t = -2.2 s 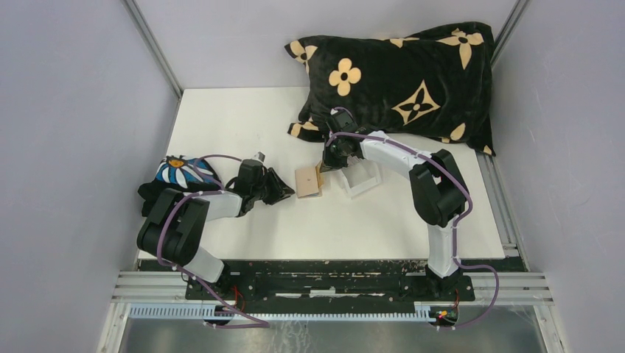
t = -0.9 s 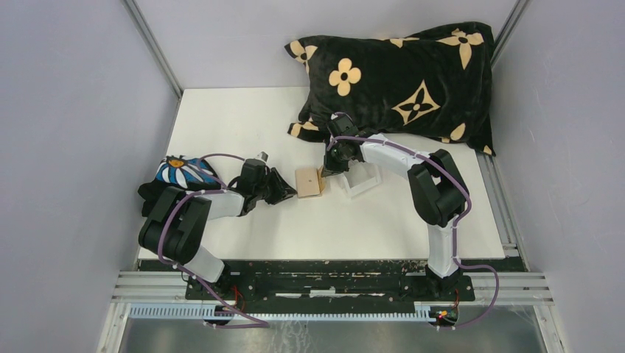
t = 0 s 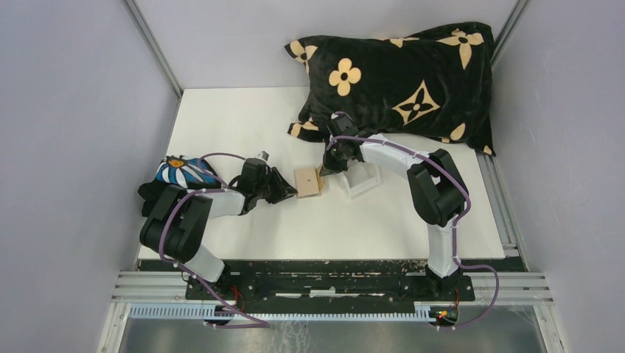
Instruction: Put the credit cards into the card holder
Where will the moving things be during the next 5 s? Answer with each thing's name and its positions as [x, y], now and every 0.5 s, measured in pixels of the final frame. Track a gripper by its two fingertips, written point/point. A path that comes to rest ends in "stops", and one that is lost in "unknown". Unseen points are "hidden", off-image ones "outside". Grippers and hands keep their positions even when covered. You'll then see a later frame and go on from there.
tan card holder with blue lining: [308, 182] [307, 182] [307, 181] [306, 181] [305, 181] [302, 182] [299, 182] [294, 184] [291, 184] [286, 186] [279, 190]
gold credit card: [320, 178] [320, 178] [319, 178] [317, 177] [314, 175] [306, 175] [297, 175] [291, 178] [287, 182] [282, 185] [278, 189]
robot's left gripper: [293, 194]/[297, 191] [293, 194]/[296, 192] [293, 194]/[296, 192] [292, 195]/[295, 193] [290, 196]/[294, 194] [289, 197]/[293, 195] [284, 199]/[288, 198] [280, 201]/[283, 199] [278, 200]/[281, 198] [274, 203]/[277, 201] [268, 214]/[271, 212]
robot's right gripper: [320, 174]/[320, 174] [319, 173]/[319, 173] [318, 173]/[318, 173] [317, 173]/[317, 173] [313, 170]/[313, 170] [308, 170]/[308, 170] [299, 169]/[299, 169] [293, 175]/[293, 175] [287, 176]/[287, 176] [284, 182]/[284, 182] [278, 184]/[278, 184]

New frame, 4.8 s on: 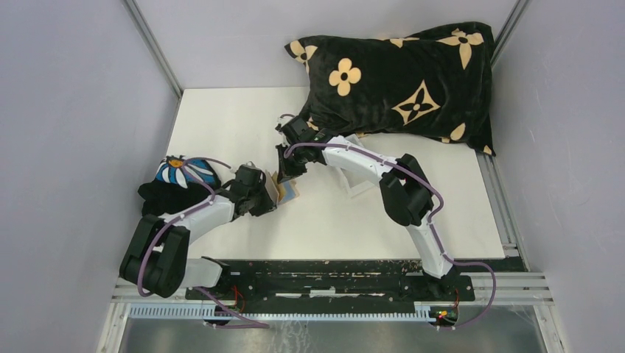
tan card holder with blue lining: [281, 189] [275, 191] [273, 192] [271, 193] [269, 194] [284, 188] [294, 184] [293, 181] [286, 180] [283, 180] [278, 183]
robot's left gripper: [271, 208]/[274, 207] [264, 219]/[269, 216] [251, 219]/[256, 216] [246, 213]/[247, 213] [253, 200]/[253, 200] [271, 189]/[271, 189] [287, 178]/[287, 178] [278, 180]/[278, 180] [265, 185]/[267, 184] [258, 185]/[260, 184] [254, 172]/[255, 171]

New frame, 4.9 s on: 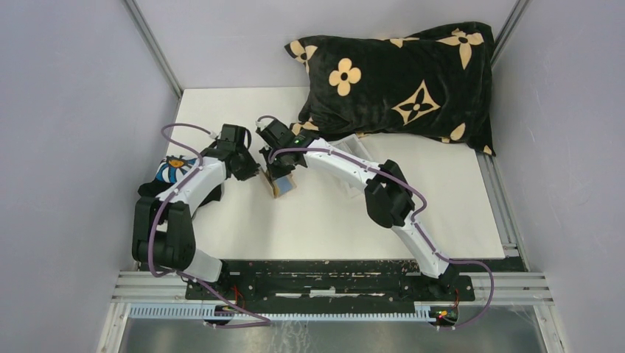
tan card holder with blue lining: [278, 182] [277, 183] [275, 185] [275, 185] [275, 186] [275, 187] [281, 186] [289, 184] [294, 182] stops
gold credit card: [273, 185] [273, 187] [273, 188] [273, 189] [273, 189] [273, 189] [278, 185] [285, 180] [291, 177] [294, 177] [297, 177]
robot's left gripper: [254, 174]/[256, 172] [251, 167]/[254, 165] [252, 171]/[260, 164] [252, 176]/[261, 169] [255, 182]/[259, 179] [255, 182]/[255, 182] [267, 173]/[267, 173] [276, 179]/[276, 179] [277, 177]/[277, 177] stops
robot's right gripper: [271, 179]/[271, 179] [271, 184]/[271, 184] [271, 184]/[271, 184] [269, 185]/[269, 185] [268, 187]/[268, 187] [270, 185]/[270, 185] [287, 174]/[287, 174] [289, 170]/[289, 170] [293, 171]/[293, 171] [296, 173]/[296, 173] [299, 173]/[299, 173]

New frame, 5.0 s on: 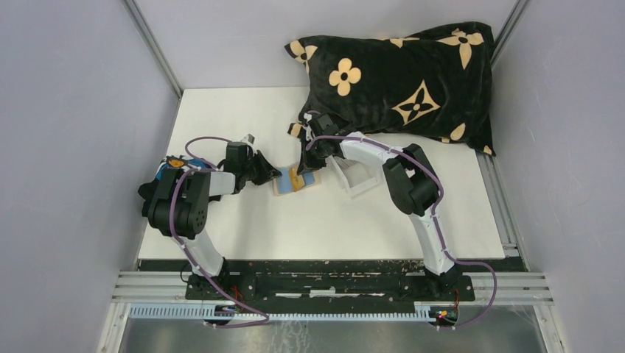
robot's left gripper: [279, 174]/[279, 174] [280, 173]/[280, 173] [280, 173]/[281, 173] [281, 173]/[281, 173] [281, 174]/[281, 173] [281, 174]/[281, 174] [280, 174]/[281, 174] [279, 176]/[281, 175] [275, 180]/[281, 176] [267, 185]/[274, 181] [268, 187]/[270, 186]

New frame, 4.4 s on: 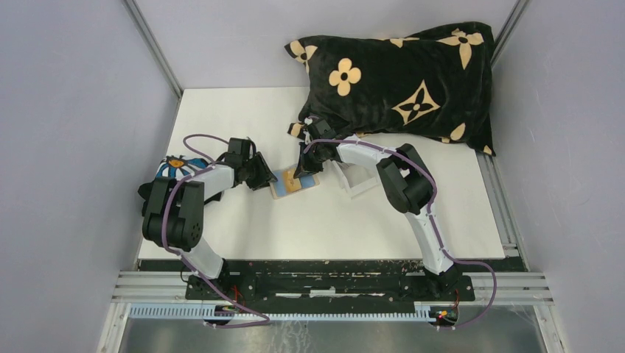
gold credit card: [291, 180] [289, 181] [287, 182] [285, 183] [284, 184] [284, 185] [282, 186] stops
robot's right gripper: [296, 177]/[296, 177] [294, 177]/[294, 177] [291, 178]/[291, 178] [286, 181]/[290, 181] [283, 181]/[290, 180] [283, 184]/[291, 183] stops

